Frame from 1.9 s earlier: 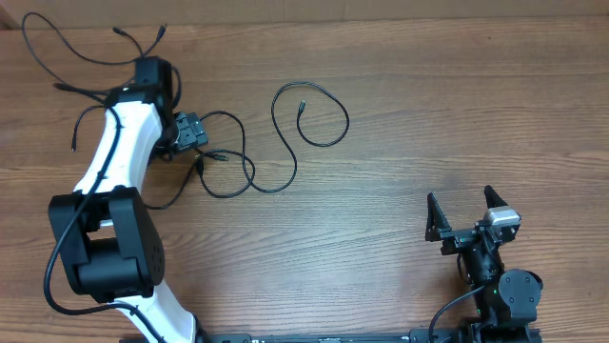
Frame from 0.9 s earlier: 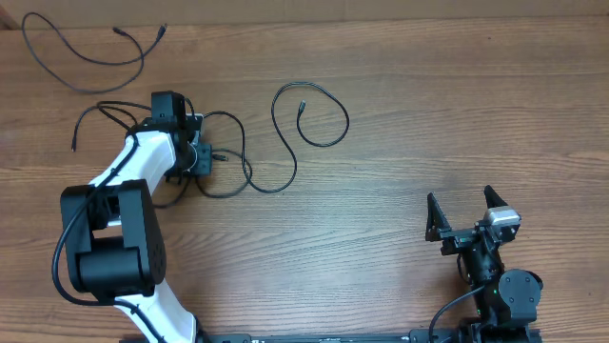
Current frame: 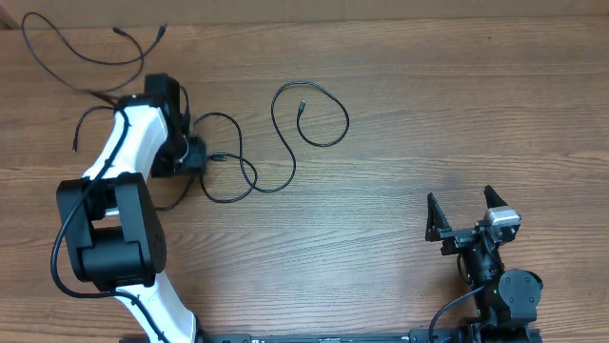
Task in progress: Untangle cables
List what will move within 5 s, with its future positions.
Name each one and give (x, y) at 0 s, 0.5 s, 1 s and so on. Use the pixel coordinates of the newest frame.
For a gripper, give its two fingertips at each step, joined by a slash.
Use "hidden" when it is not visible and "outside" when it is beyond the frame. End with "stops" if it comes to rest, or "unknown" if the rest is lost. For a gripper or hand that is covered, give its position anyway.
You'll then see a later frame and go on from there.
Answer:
black cable with large USB plug: (170, 163) (170, 163) (168, 161) (172, 93) (229, 80) (198, 109) (141, 143) (111, 164) (98, 176) (93, 181) (93, 181)
black cable with slim silver plugs: (274, 135) (273, 135) (272, 135) (269, 96) (274, 92) stops
robot's left gripper: (174, 173)/(201, 170) (170, 186)/(197, 184) (189, 177)/(189, 177) (173, 57)/(173, 57) outside (157, 49)/(158, 49) (97, 77)/(97, 77) (30, 124)/(30, 124) outside (70, 203)/(92, 164) (108, 204)/(139, 170)

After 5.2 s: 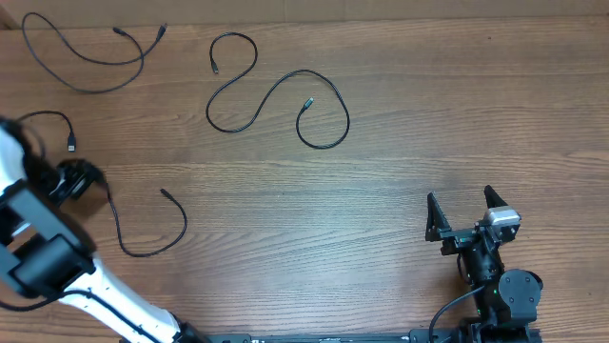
black cable with large USB plug: (93, 181) (93, 181) (93, 181) (97, 178) (94, 170) (84, 157) (81, 152) (81, 152) (81, 152) (76, 153) (59, 146)
robot's left gripper: (79, 226)/(109, 190) (97, 215)/(123, 185) (104, 212)/(117, 200) (116, 204)/(117, 203) (116, 186)/(116, 186) (90, 175)/(82, 144) (130, 167)/(139, 139) (167, 149)/(187, 137) (163, 154)/(178, 148) (161, 147)/(161, 147) (110, 118)/(110, 118)

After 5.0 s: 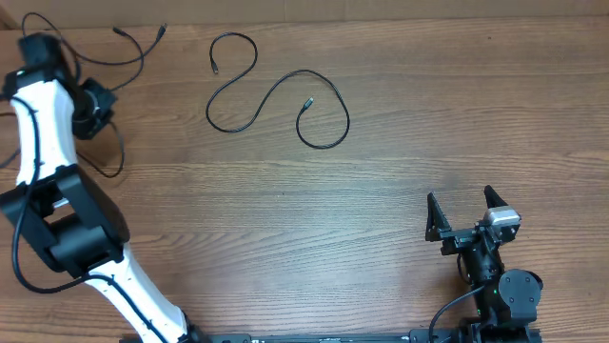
black cable with large USB plug: (59, 146) (78, 146) (78, 146) (78, 146) (78, 146) (93, 147) (104, 144) stops
robot's left gripper: (110, 118)/(110, 118) (82, 143)/(100, 120) (40, 157)/(57, 132) (69, 153)/(89, 129) (93, 162)/(98, 157) (128, 155)/(128, 155) (144, 145)/(145, 144) (119, 98)/(144, 70) (247, 86)/(291, 79) (242, 99)/(284, 85) (231, 125)/(272, 130)

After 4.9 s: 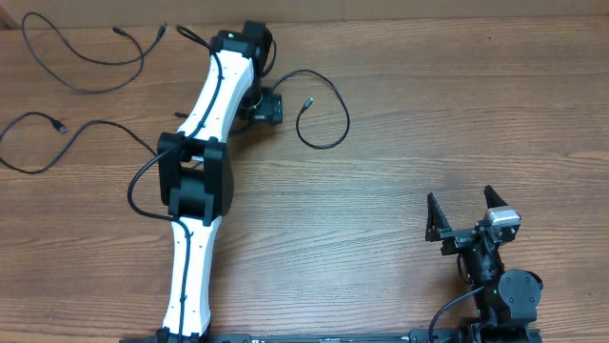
black cable with slim silver plugs: (276, 93) (276, 93) (272, 105) (307, 75) (332, 106) (341, 125) (341, 125) (339, 128) (344, 131) (348, 132) (348, 132)
robot's left gripper: (230, 125)/(271, 125) (244, 116)/(267, 122) (262, 136)/(262, 136) (313, 52)/(314, 52) (357, 83)/(357, 83) (331, 139)/(363, 147) (349, 171)/(372, 184) (358, 171)/(359, 172) (367, 128)/(367, 128) (321, 61)/(322, 61) (357, 134)/(386, 142)

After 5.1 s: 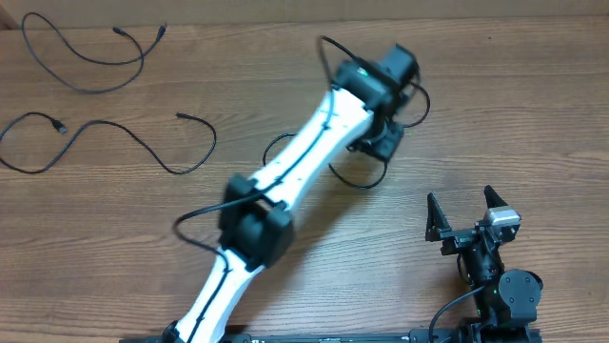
black cable with slim silver plugs: (348, 132) (348, 132) (348, 132) (347, 134) (344, 138) (366, 138) (400, 117) (354, 112) (308, 108) (262, 103) (229, 119)
robot's left gripper: (363, 145)/(387, 155) (371, 175)/(391, 191) (378, 176)/(389, 185) (380, 182)/(380, 182) (373, 191)/(373, 191) (419, 150)/(420, 150) (413, 101)/(413, 101) (390, 74)/(390, 74) (352, 46)/(352, 46) (266, 33)/(266, 33) (215, 35)/(215, 35)

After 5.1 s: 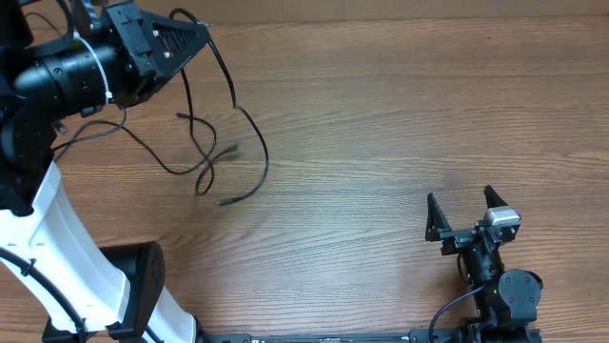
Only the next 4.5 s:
black cable with slim silver plugs: (223, 122) (240, 120) (259, 129) (277, 136) (286, 148) (295, 160) (239, 142) (195, 152) (139, 193) (70, 242)
robot's left gripper: (207, 33)/(208, 33) (223, 38)/(223, 38) (250, 54)/(250, 54) (285, 69)/(286, 69) (315, 86)/(315, 86) (320, 95)/(320, 95) (259, 78)/(259, 78) (181, 82)/(182, 82) (78, 77)/(78, 77) outside

